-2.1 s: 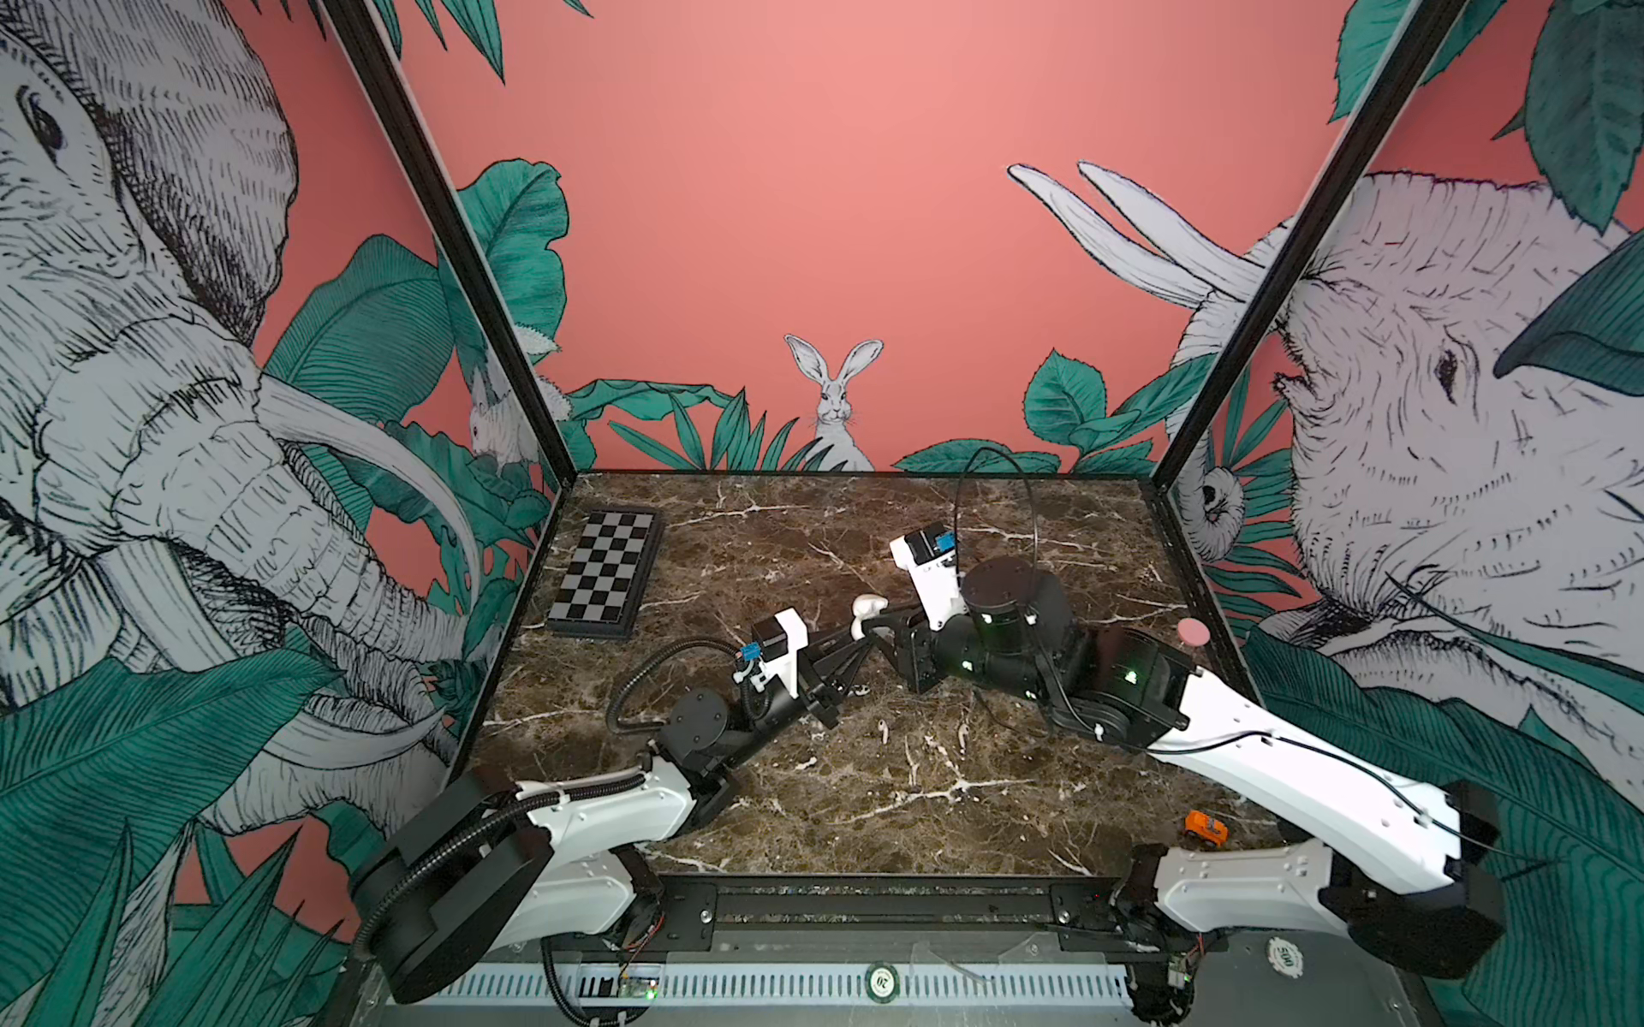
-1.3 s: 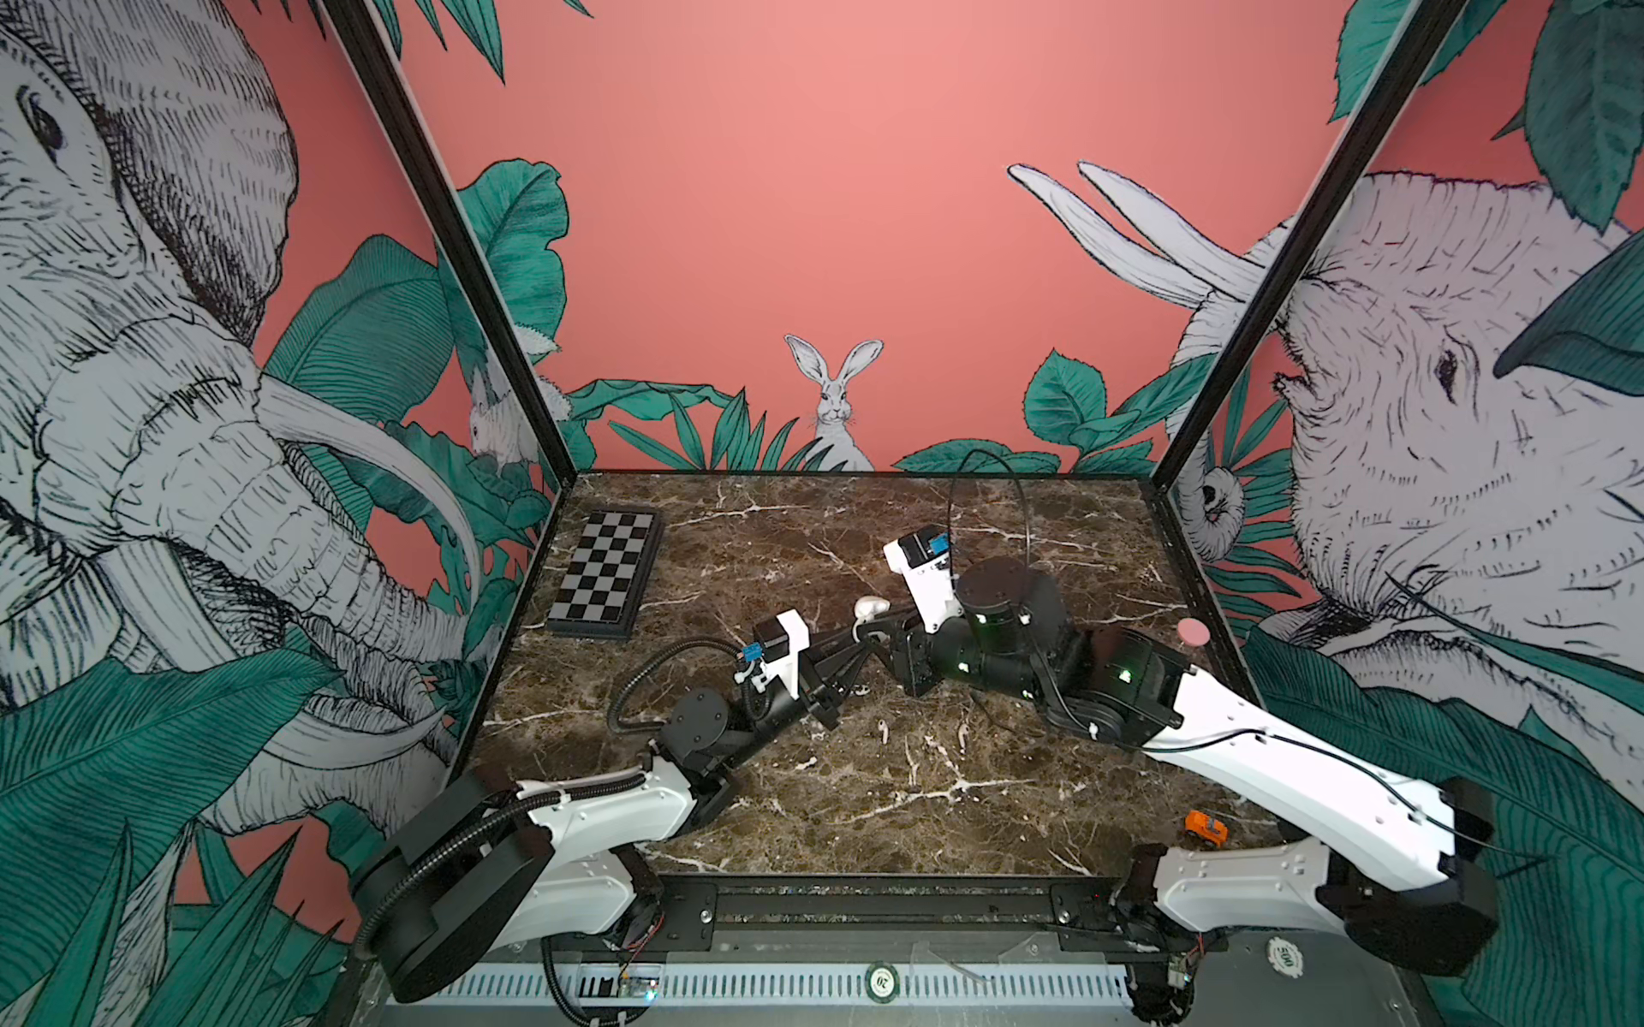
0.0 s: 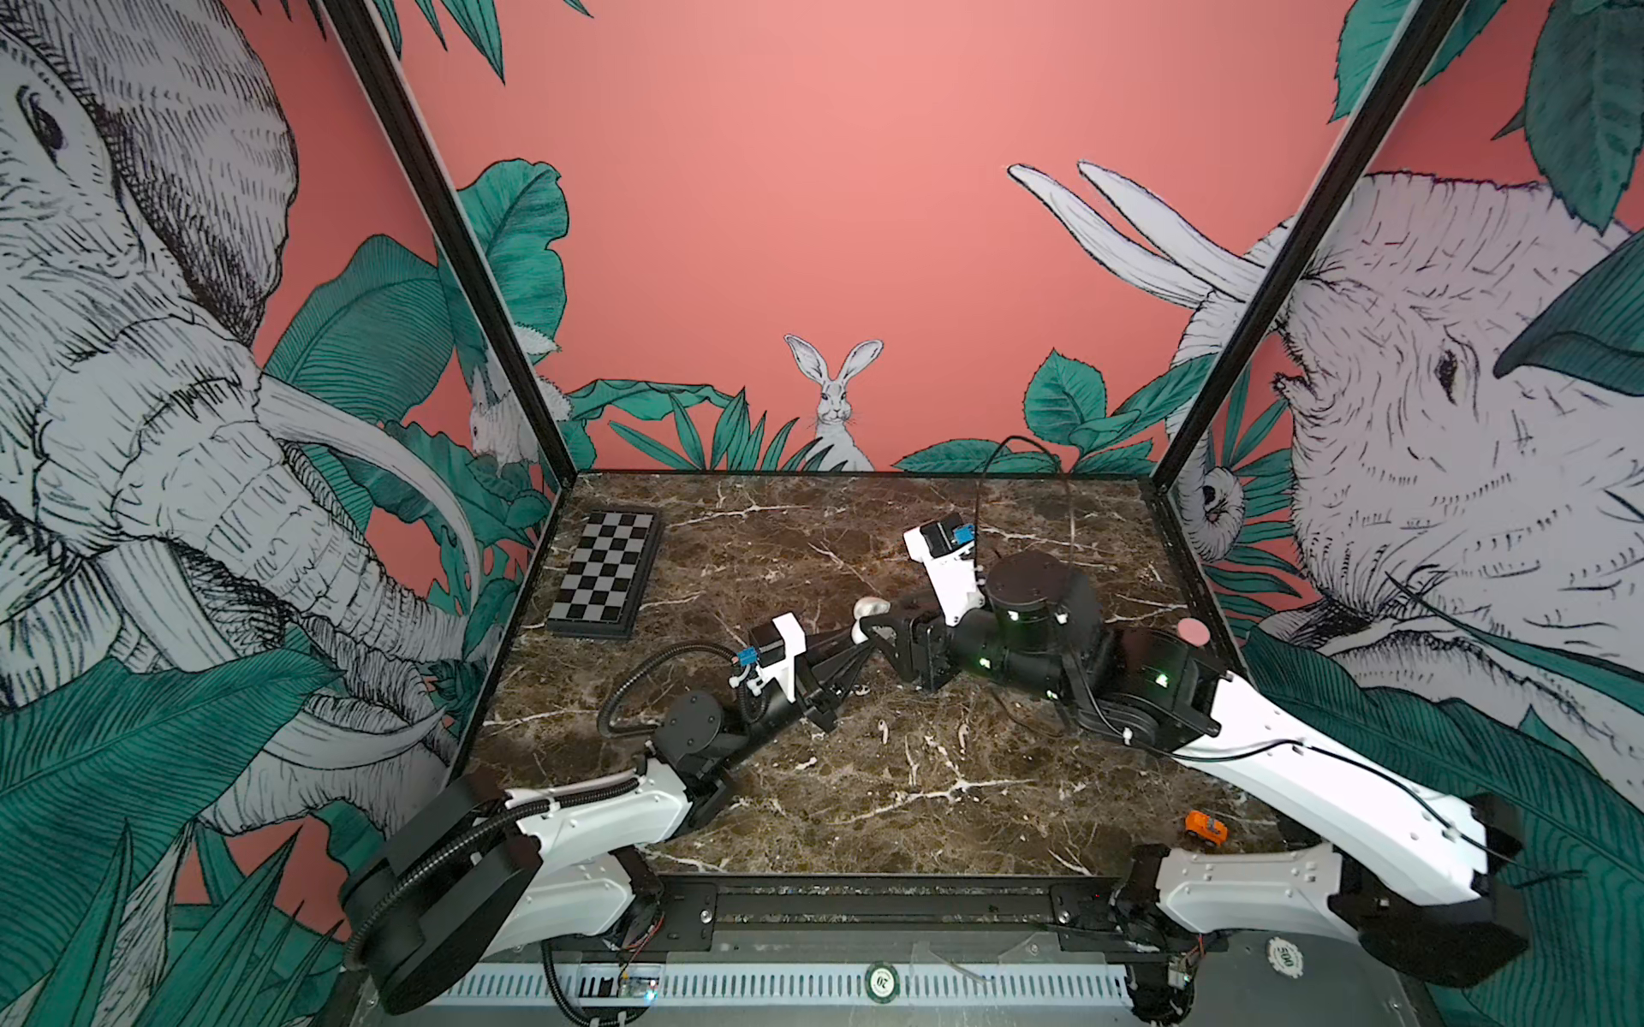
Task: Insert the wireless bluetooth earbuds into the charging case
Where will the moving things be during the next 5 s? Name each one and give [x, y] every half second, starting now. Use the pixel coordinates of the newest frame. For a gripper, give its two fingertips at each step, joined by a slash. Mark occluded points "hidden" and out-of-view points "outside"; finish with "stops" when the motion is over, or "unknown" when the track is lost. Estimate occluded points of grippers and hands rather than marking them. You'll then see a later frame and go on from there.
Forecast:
white round earbud charging case: [871, 616] [874, 620] [878, 624] [883, 625] [886, 627] [880, 626] [853, 607] [840, 624] [827, 641] [817, 655] [816, 658]
robot's left gripper: [865, 628]/[873, 639] [864, 633]/[870, 646] [872, 632]/[876, 644] [877, 633]/[881, 644] [877, 633]/[881, 644] [876, 630]/[881, 640] [842, 608]/[850, 612] [825, 642]/[834, 641] [815, 654]/[824, 651] stops
robot's right gripper: [861, 623]/[895, 604] [905, 598]/[930, 578] [892, 634]/[891, 616] [898, 641]/[890, 623] [905, 643]/[894, 623] [917, 649]/[911, 622] [953, 601]/[994, 585] [938, 618]/[984, 611] [931, 632]/[974, 625] [924, 639]/[966, 632] [922, 641]/[963, 633]

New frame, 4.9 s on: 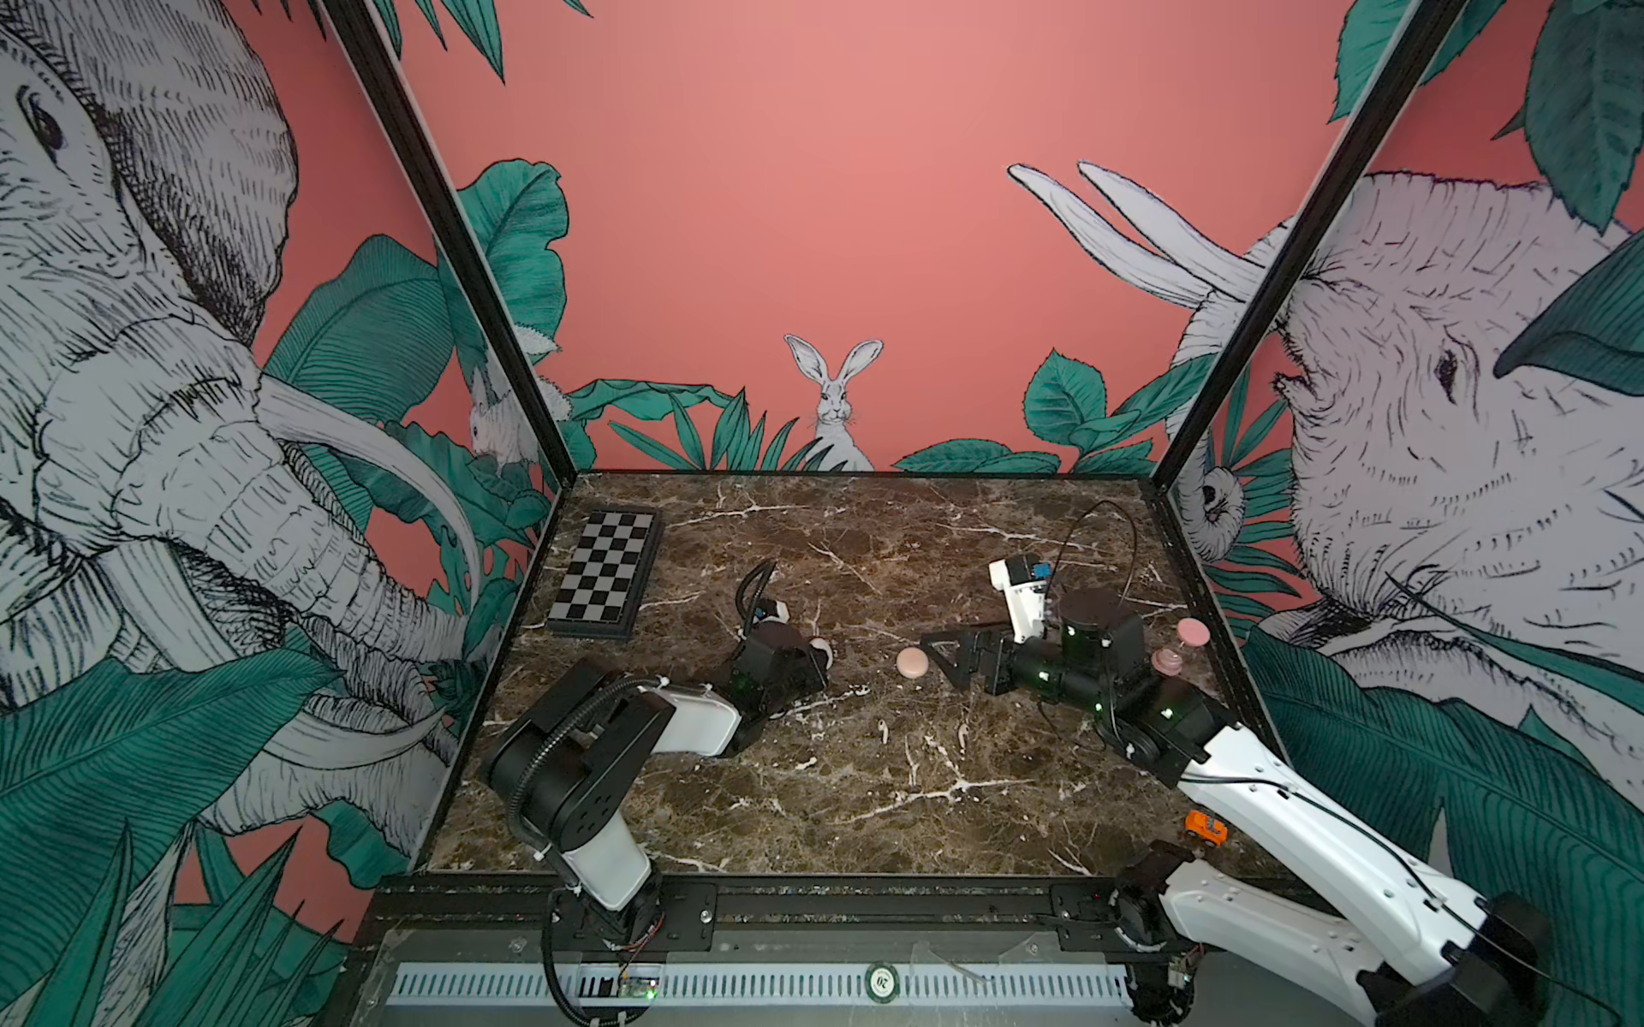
robot's left gripper: [816, 659]/[825, 655] [814, 662]/[827, 657] [807, 665]/[825, 659] [798, 665]/[824, 657] [776, 631]/[832, 620] [742, 622]/[806, 617] [743, 652]/[805, 642] [819, 649]/[881, 634] [876, 666]/[933, 650] [888, 683]/[940, 671] [893, 679]/[938, 668]
robot's right gripper: [922, 641]/[964, 634] [921, 642]/[962, 634] [921, 643]/[961, 635] [919, 644]/[959, 636] [927, 650]/[972, 643] [964, 648]/[1023, 648] [963, 661]/[1025, 656] [988, 642]/[1055, 641] [1057, 628]/[1132, 635] [1065, 638]/[1141, 643] [1060, 646]/[1133, 650]

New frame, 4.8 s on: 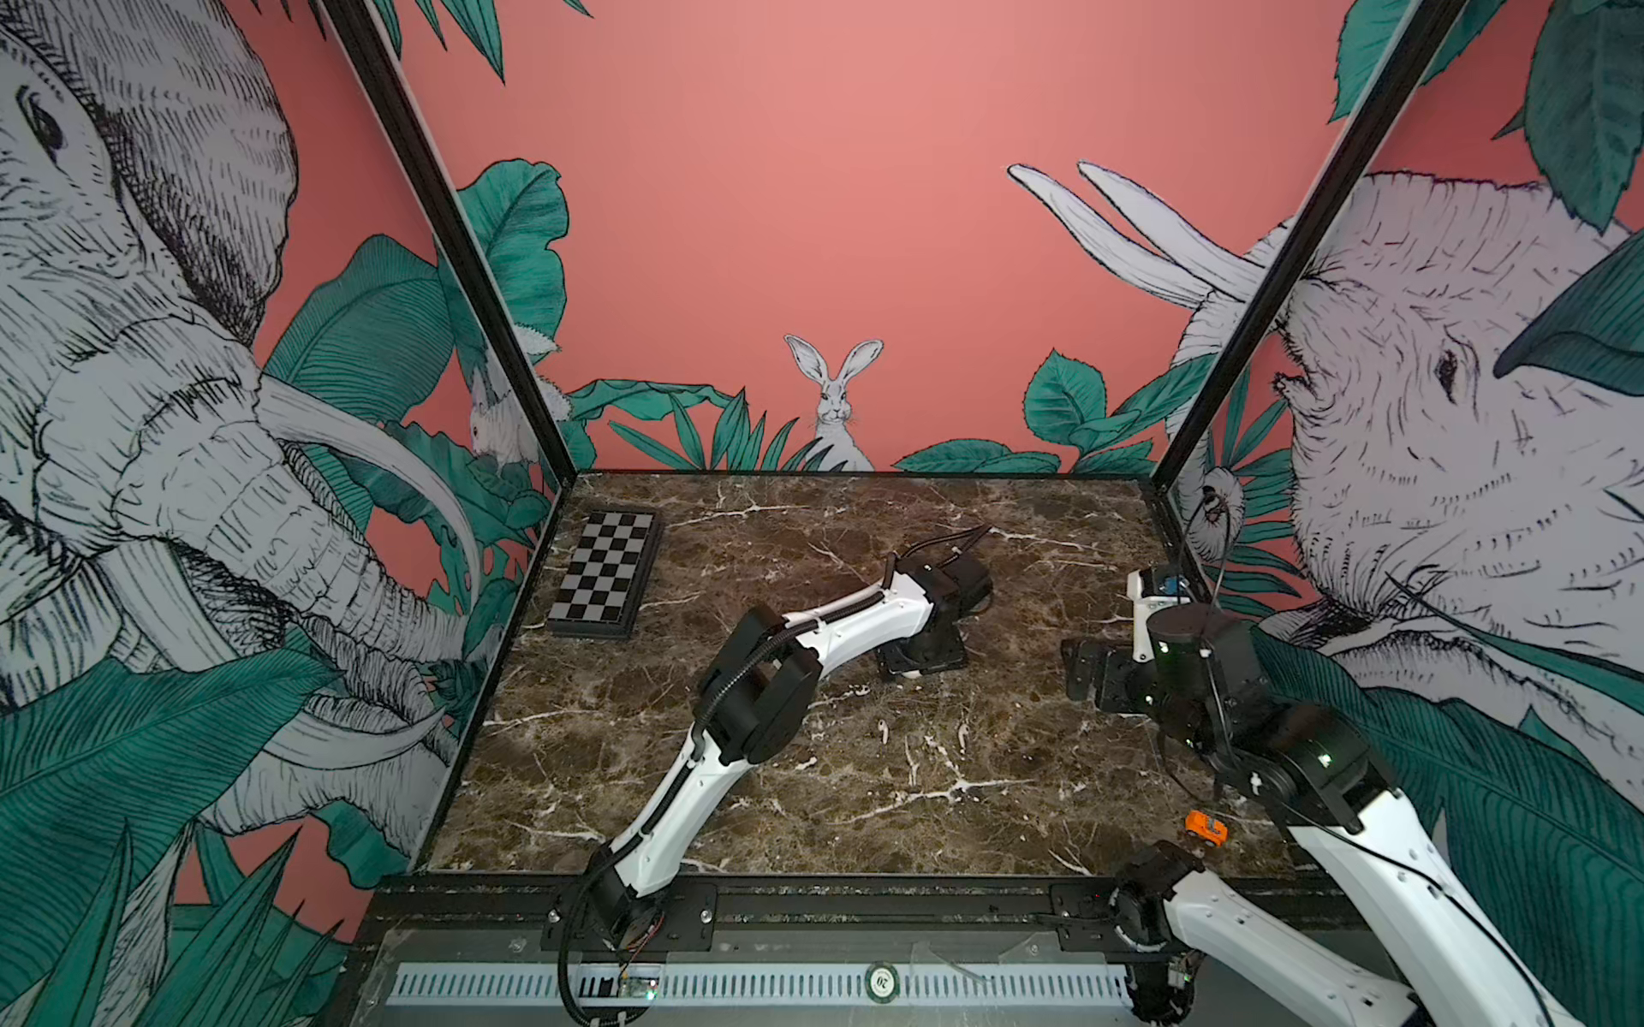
robot's left gripper: [895, 676]/[943, 665] [893, 674]/[935, 663] [893, 671]/[928, 660] [897, 673]/[930, 663] [900, 674]/[928, 665] [882, 672]/[911, 671] [893, 626]/[921, 638] [872, 592]/[896, 616] [851, 633]/[869, 666] [865, 665]/[876, 702] [870, 663]/[882, 699]
robot's right gripper: [1062, 644]/[1137, 648] [1055, 650]/[1127, 653] [1051, 648]/[1122, 651] [1050, 648]/[1121, 650] [1047, 650]/[1118, 652] [1047, 650]/[1118, 652] [1049, 644]/[1119, 646] [1044, 634]/[1113, 635] [998, 623]/[1053, 612] [923, 645]/[954, 643] [874, 678]/[898, 671]

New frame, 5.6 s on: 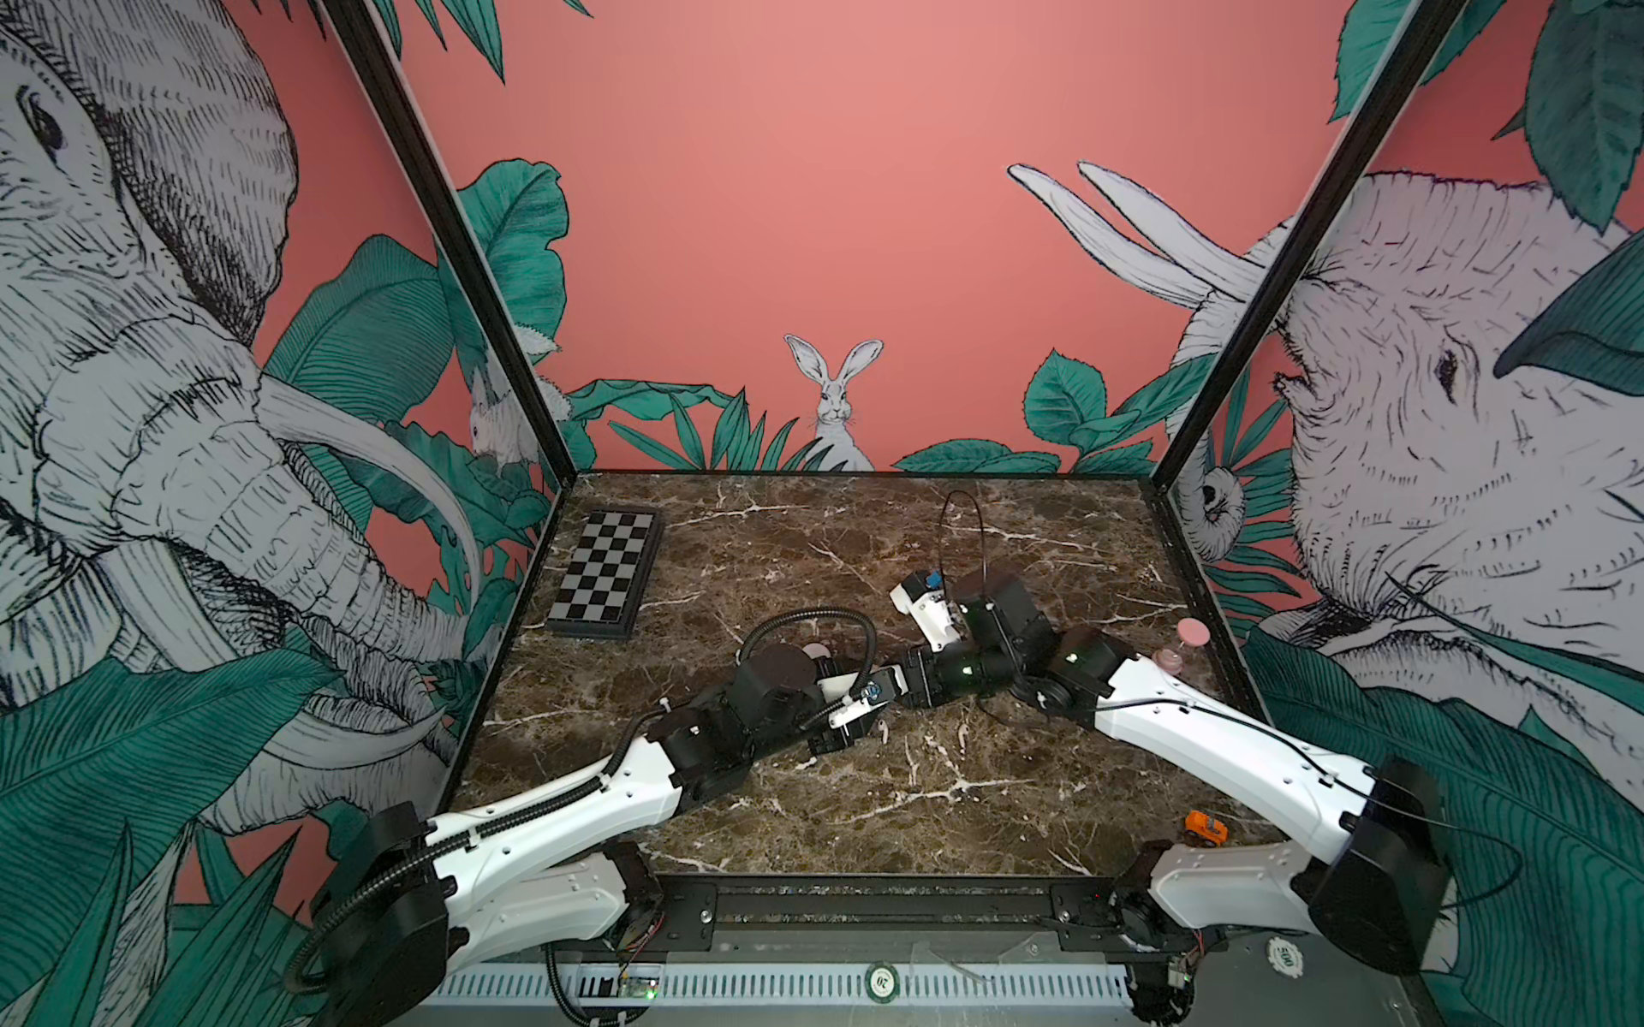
pink round earbud charging case: hidden hidden hidden hidden hidden [902, 652] [894, 691] [884, 716] stops
robot's left gripper: [871, 667]/[883, 702] [872, 665]/[884, 701] [871, 663]/[884, 698] [868, 660]/[882, 694] [868, 660]/[883, 695] [865, 642]/[897, 716] [833, 659]/[860, 728] [870, 707]/[878, 752] [881, 720]/[883, 751] stops
robot's right gripper: [868, 686]/[887, 680] [867, 690]/[881, 686] [866, 690]/[877, 687] [867, 688]/[875, 685] [868, 687]/[875, 684] [892, 667]/[899, 664] [896, 707]/[898, 700] [888, 728]/[889, 720] [886, 731]/[887, 723] [883, 737]/[884, 728] [884, 748]/[885, 740]

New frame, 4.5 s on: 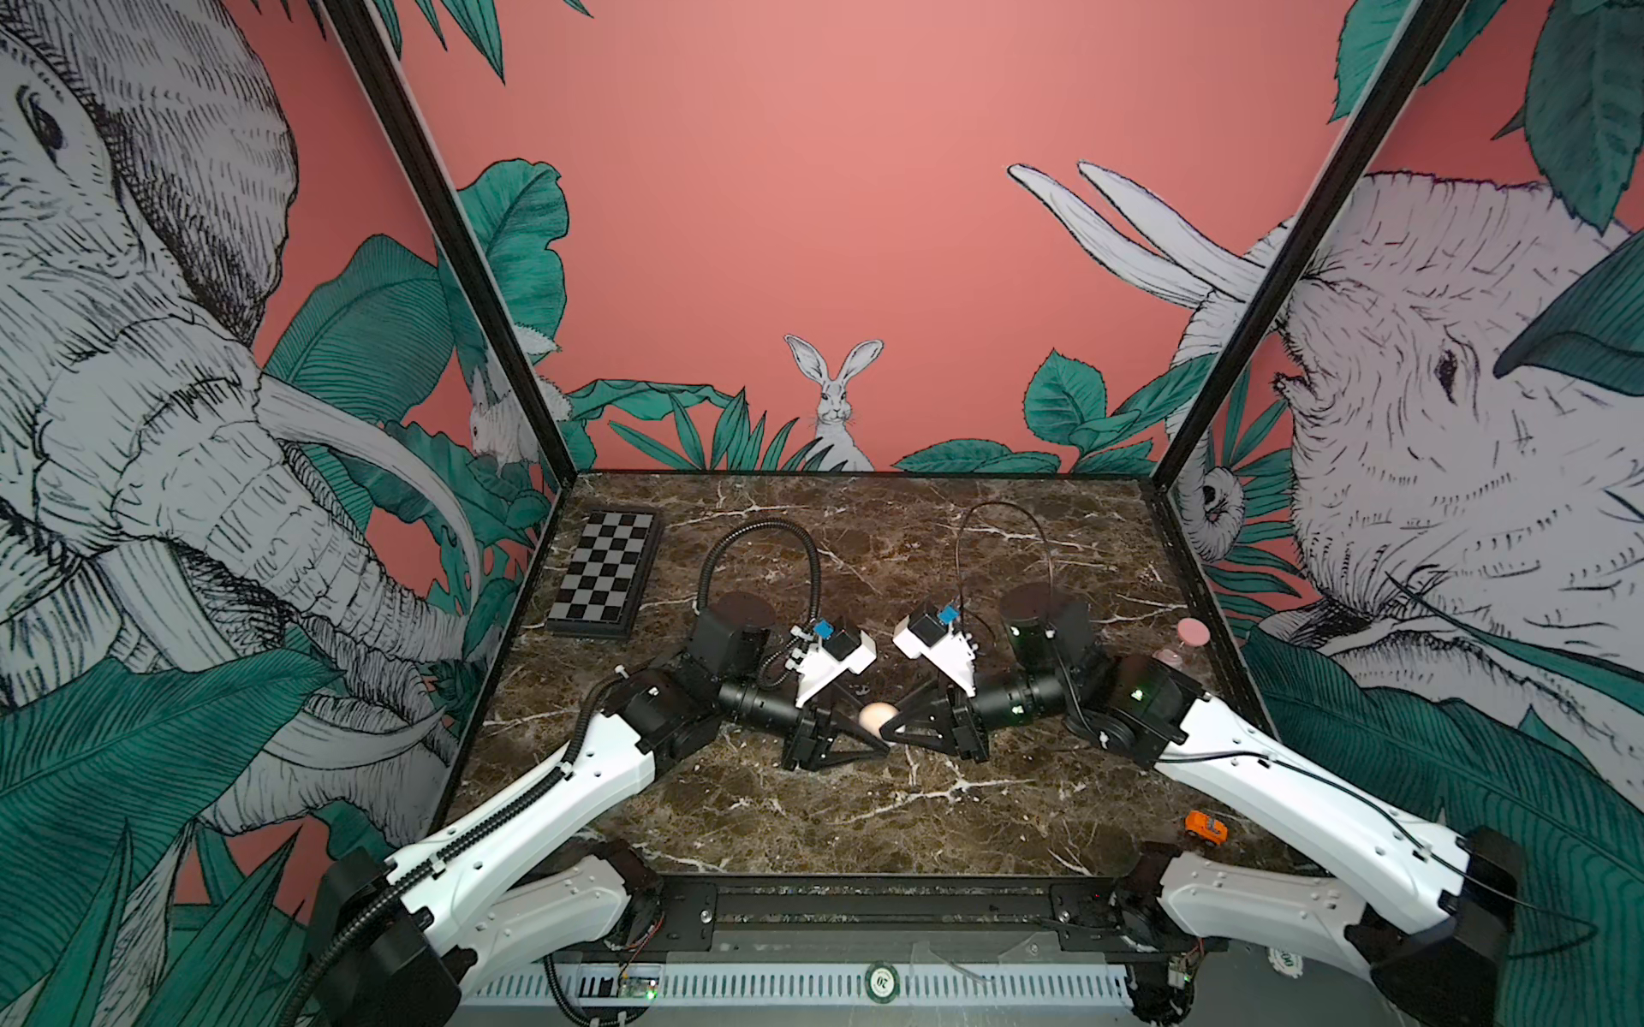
pink round earbud charging case: [879, 721] [879, 727] [879, 729] [881, 729] [879, 732] [873, 729] [868, 716] stops
robot's left gripper: [883, 727]/[884, 750] [880, 732]/[882, 752] [880, 734]/[881, 755] [880, 738]/[881, 753] [881, 744]/[881, 755] [872, 733]/[873, 746] [868, 718]/[870, 733] [856, 699]/[861, 712] [860, 708]/[863, 722] stops
robot's right gripper: [883, 737]/[884, 728] [884, 748]/[885, 740] [886, 744]/[887, 735] [886, 745]/[887, 735] [884, 747]/[886, 738] [894, 743]/[906, 699] [898, 729]/[922, 674] [880, 738]/[909, 673] [871, 723]/[906, 659] [873, 719]/[910, 654] [878, 713]/[917, 650]

